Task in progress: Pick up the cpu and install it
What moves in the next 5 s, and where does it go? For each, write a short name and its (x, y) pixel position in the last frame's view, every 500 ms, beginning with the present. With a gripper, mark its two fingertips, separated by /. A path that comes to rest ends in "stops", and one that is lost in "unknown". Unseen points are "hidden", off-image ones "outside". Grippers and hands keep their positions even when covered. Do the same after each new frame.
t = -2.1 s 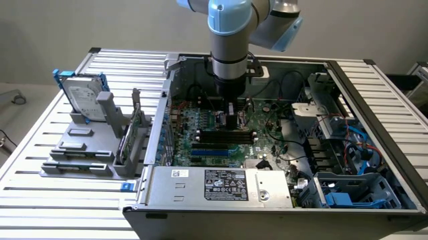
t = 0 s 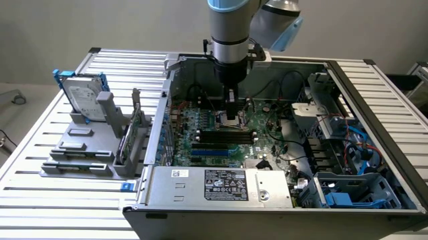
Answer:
gripper: (232, 119)/(230, 103) (229, 116)/(227, 102) (224, 113)/(223, 104) (219, 109)/(218, 106) (217, 108)/(217, 107) (217, 108)/(217, 107) (217, 108)/(217, 107) (217, 108)/(217, 107) (217, 108)/(217, 107) (219, 106)/(219, 105) (223, 102)/(223, 101)

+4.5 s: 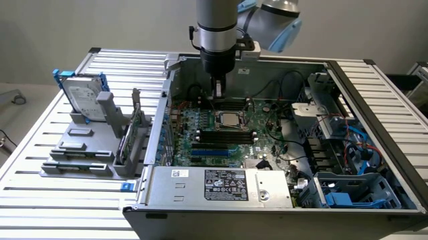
gripper: (219, 106)/(219, 105) (223, 102)/(223, 101) (230, 100)/(230, 99) (239, 100)/(239, 100) (248, 101)/(248, 101) (257, 101)/(257, 101) (266, 101)/(266, 101) (268, 102)/(268, 102) (268, 104)/(268, 104) (267, 105)/(267, 105) (266, 106)/(266, 106)

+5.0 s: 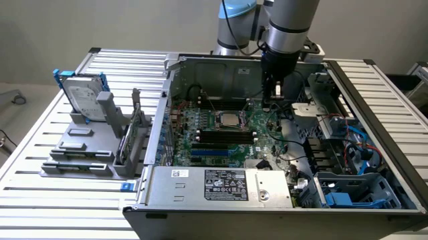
metal CPU socket locking lever: (244, 109) (243, 109) (243, 108) (242, 108) (242, 108) (240, 108) (238, 108) (236, 108) (235, 108) stops
gripper: (266, 106)/(266, 106) (264, 107)/(264, 107) (261, 107)/(261, 107) (256, 106)/(256, 106) (251, 106)/(251, 106) (244, 106)/(244, 106) (238, 106)/(238, 105) (231, 105)/(231, 105) (224, 106)/(224, 106) (223, 108)/(223, 108) (222, 111)/(222, 111)

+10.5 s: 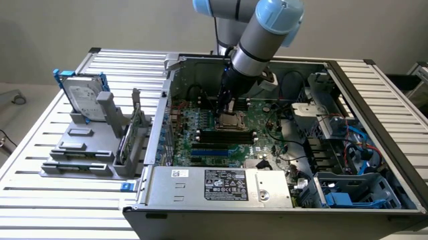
gripper: (217, 116)/(217, 116) (214, 115)/(214, 115) (211, 114)/(211, 114) (208, 112)/(208, 112) (207, 111)/(207, 111) (207, 111)/(207, 111) (207, 111)/(207, 111) (207, 111)/(207, 111) (207, 111)/(207, 111) (204, 111)/(204, 111) (200, 110)/(200, 110)

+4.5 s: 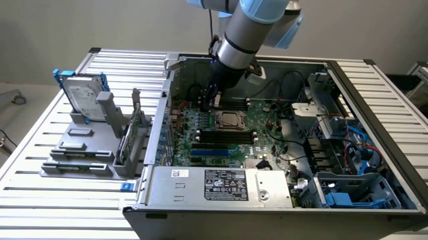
gripper: (204, 111)/(204, 111) (200, 110)/(200, 110) (199, 109)/(199, 109) (200, 108)/(200, 108) (200, 107)/(200, 107) (200, 107)/(200, 107) (199, 105)/(200, 105) (199, 103)/(199, 103) stops

